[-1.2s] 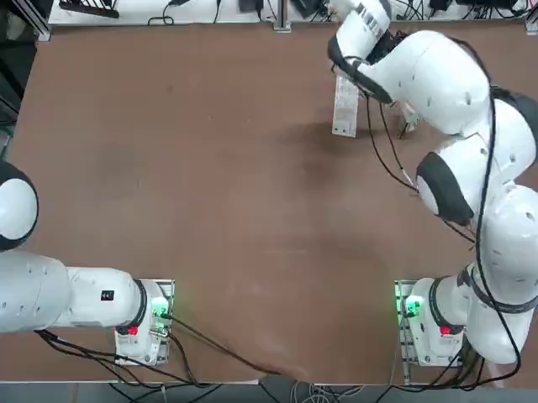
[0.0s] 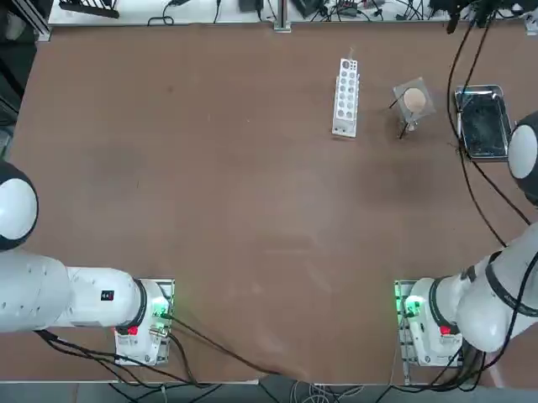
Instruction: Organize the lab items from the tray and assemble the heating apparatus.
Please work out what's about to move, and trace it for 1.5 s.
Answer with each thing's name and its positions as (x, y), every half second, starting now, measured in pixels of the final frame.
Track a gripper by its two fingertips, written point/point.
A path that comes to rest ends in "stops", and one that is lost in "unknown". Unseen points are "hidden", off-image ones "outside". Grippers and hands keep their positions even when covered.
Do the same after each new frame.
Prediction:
right gripper: (449, 33)/(481, 27) (452, 18)/(485, 17) (455, 19)/(488, 20) (459, 26)/(491, 28)

